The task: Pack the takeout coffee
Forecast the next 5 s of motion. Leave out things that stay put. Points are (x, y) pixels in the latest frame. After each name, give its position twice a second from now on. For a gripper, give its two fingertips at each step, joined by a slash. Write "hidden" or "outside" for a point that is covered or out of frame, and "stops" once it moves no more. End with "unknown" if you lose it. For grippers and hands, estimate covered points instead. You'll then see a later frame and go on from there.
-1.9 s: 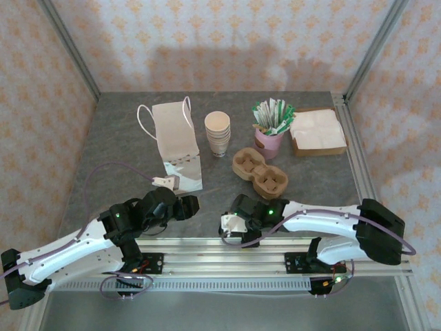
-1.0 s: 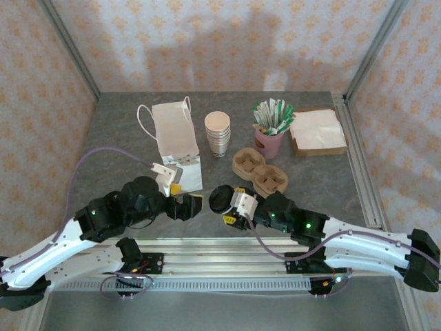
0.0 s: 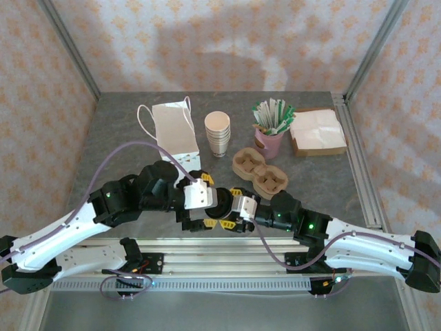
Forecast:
robot's left gripper: (214, 185)/(216, 219) (218, 189)/(219, 223) (216, 186)/(218, 220) (215, 188)/(217, 221) (218, 190)/(220, 221) (218, 190)/(221, 217) (218, 189)/(222, 214) (218, 194)/(222, 219) (215, 197)/(218, 222) (213, 195)/(219, 221) (204, 186)/(216, 212)
robot's right gripper: (221, 218)/(226, 196) (219, 218)/(224, 195) (217, 217)/(222, 195) (216, 220)/(221, 197) (216, 220)/(220, 196) (214, 219)/(223, 190) (231, 209)/(247, 187) (244, 200)/(263, 199) (252, 201)/(271, 205) (251, 202)/(270, 206) (240, 202)/(255, 203)

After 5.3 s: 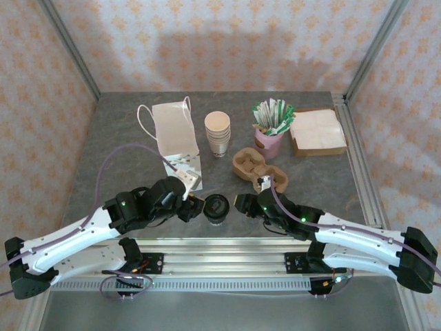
robot's left gripper: (193, 196)/(203, 201) (188, 208)/(195, 206) (194, 204)/(201, 203) (198, 204)/(204, 203) (198, 203)/(205, 202) (198, 203)/(205, 201) (196, 203)/(204, 202) (197, 200)/(207, 200) (181, 188)/(195, 190) (169, 179)/(182, 180) (172, 183)/(184, 183)
robot's right gripper: (237, 199)/(244, 200) (230, 203)/(236, 204) (228, 204)/(233, 205) (227, 203)/(232, 204) (224, 205)/(228, 206) (224, 204)/(228, 205) (229, 201)/(238, 202) (226, 198)/(241, 196) (246, 176)/(257, 169) (255, 178)/(265, 170) (256, 177)/(265, 170)

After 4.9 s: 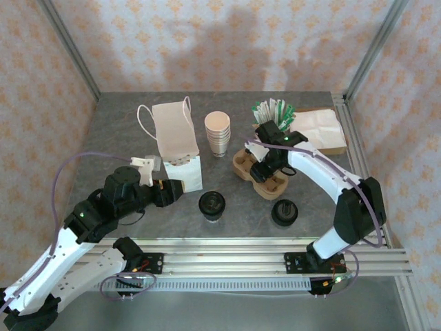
brown pulp cup carrier: (260, 172) (260, 172) (260, 172) (261, 172) (261, 172) (260, 171) (260, 169) (260, 164) (259, 160) (254, 157) (244, 151)
robot's left gripper: (172, 183)/(184, 183) (172, 183)/(183, 183) (171, 183)/(183, 183) (171, 183)/(183, 183) (171, 184)/(183, 184) (171, 184)/(183, 183) (171, 183)/(182, 183) (162, 177)/(174, 177) (135, 156)/(161, 158) (130, 128)/(155, 124) (141, 115)/(148, 114)
robot's right gripper: (256, 177)/(265, 170) (256, 175)/(265, 168) (256, 174)/(264, 167) (256, 174)/(265, 166) (256, 174)/(265, 166) (256, 172)/(263, 167) (256, 170)/(263, 165) (257, 166)/(265, 161) (256, 162)/(264, 157) (250, 161)/(258, 158) (240, 152)/(248, 149)

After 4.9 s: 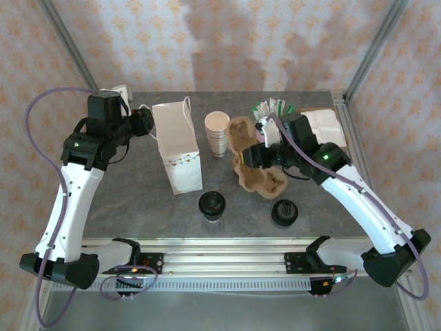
brown pulp cup carrier: (247, 154) (229, 131) (215, 108) (204, 97) (200, 104) (200, 115) (197, 127) (195, 133) (193, 140) (191, 146) (190, 149)
patterned paper bag with handles: (177, 146) (176, 144) (175, 144) (174, 146) (176, 146) (176, 147) (176, 148) (176, 148) (177, 151) (178, 160) (176, 163)
robot's left gripper: (139, 118)/(148, 115) (151, 105)/(151, 105) (162, 106)/(162, 106) (171, 109)/(171, 109) (173, 111)/(173, 111) (173, 112)/(173, 112) (174, 111)/(174, 111) (176, 110)/(176, 110) (179, 112)/(179, 112) (183, 115)/(183, 115) (185, 119)/(185, 119)
robot's right gripper: (243, 155)/(251, 152) (226, 134)/(234, 131) (216, 102)/(223, 100) (203, 94)/(210, 97) (195, 105)/(203, 109) (198, 112)/(206, 115) (195, 125)/(203, 128) (195, 131)/(202, 134) (192, 137)/(199, 140) (190, 145)/(197, 147) (190, 154)/(196, 156)

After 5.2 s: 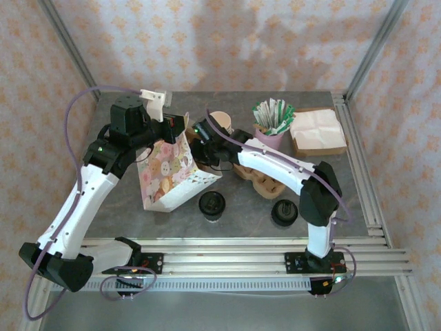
brown pulp cup carrier: (190, 150) (191, 149) (188, 148) (187, 144) (183, 145) (181, 147) (181, 149) (179, 151) (177, 154) (176, 157) (175, 160)
patterned paper bag with handles: (175, 164) (173, 161) (178, 157) (175, 155) (179, 153) stops
robot's left gripper: (185, 118)/(185, 118) (188, 111)/(188, 111) (187, 111)/(187, 111) (179, 108)/(179, 108) (173, 110)/(173, 110) (160, 111)/(172, 109) (122, 105)/(137, 94) (128, 138)/(132, 125) (142, 154)/(146, 142) (150, 161)/(154, 150) (153, 160)/(157, 149)
robot's right gripper: (189, 156)/(195, 158) (184, 153)/(189, 156) (182, 155)/(187, 157) (186, 138)/(192, 140) (185, 146)/(190, 148) (183, 146)/(188, 147) (182, 149)/(187, 150) (181, 149)/(187, 150) (180, 154)/(185, 154) (179, 156)/(184, 157) (176, 156)/(181, 158)

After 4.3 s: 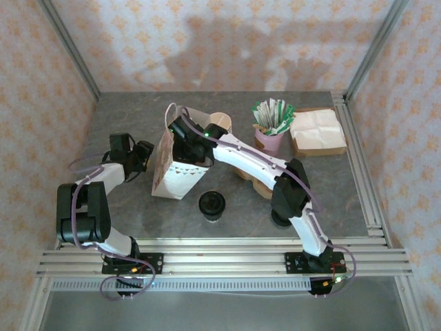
brown pulp cup carrier: (176, 156) (176, 159) (175, 162) (174, 165) hidden hidden hidden hidden hidden hidden hidden
robot's left gripper: (148, 159)/(152, 148) (153, 160)/(157, 149) (154, 160)/(158, 149) (156, 160)/(160, 149) (157, 160)/(161, 149) (153, 160)/(161, 145) (133, 115)/(146, 102) (157, 115)/(167, 112) (166, 122)/(174, 121) (163, 118)/(163, 118) (157, 122)/(157, 122)
robot's right gripper: (179, 155)/(185, 156) (177, 158)/(183, 159) (174, 157)/(179, 159) (173, 162)/(178, 163) stops

